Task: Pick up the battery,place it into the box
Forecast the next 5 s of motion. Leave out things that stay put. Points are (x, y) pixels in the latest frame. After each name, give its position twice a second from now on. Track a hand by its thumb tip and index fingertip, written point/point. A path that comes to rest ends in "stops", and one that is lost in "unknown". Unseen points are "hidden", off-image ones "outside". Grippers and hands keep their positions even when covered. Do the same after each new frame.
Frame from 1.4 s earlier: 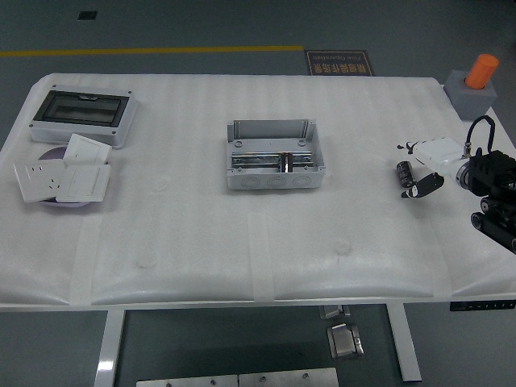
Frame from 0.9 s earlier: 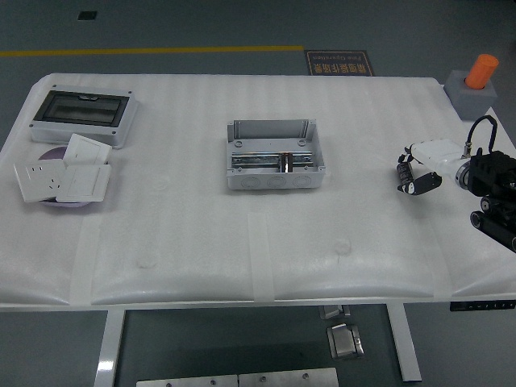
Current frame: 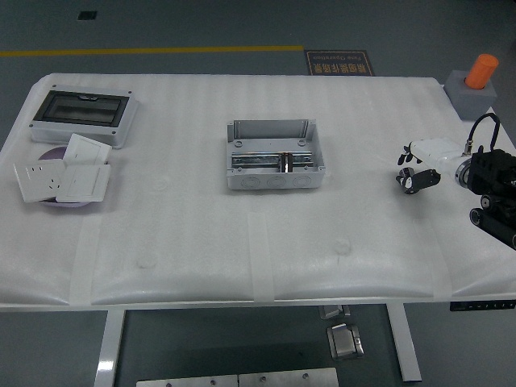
white and black robot hand: (397, 177)/(398, 164) (393, 190)/(397, 161) (395, 195)/(399, 157) (396, 199)/(396, 156) (400, 198)/(394, 158) (407, 194)/(399, 160) (414, 195)/(407, 163) (411, 197)/(408, 165) (410, 193)/(407, 162) (407, 196)/(405, 165) (404, 198)/(403, 167)

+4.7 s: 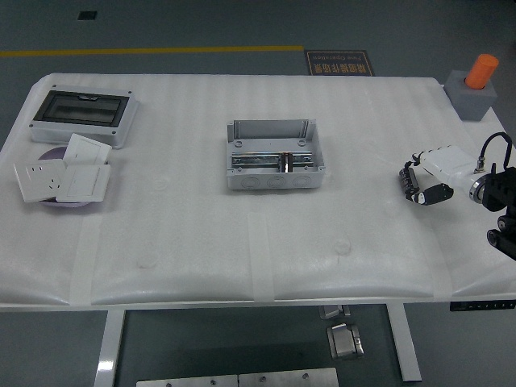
black cylindrical battery: (409, 181) (407, 181) (409, 184) (406, 183) (372, 147) (330, 136) (300, 132) (293, 152) stops
black cylindrical battery: (285, 163) (285, 163) (285, 163) (285, 163) (285, 163) (285, 163) (285, 163) (277, 168) stops
white and black robot hand: (406, 197)/(405, 166) (402, 198)/(402, 167) (402, 198)/(403, 171) (399, 198)/(399, 170) (364, 163)/(366, 134) (324, 151)/(325, 123) (294, 146)/(295, 118) (282, 153)/(286, 116) (295, 149)/(309, 102) (327, 149)/(348, 102) (337, 169)/(353, 128)

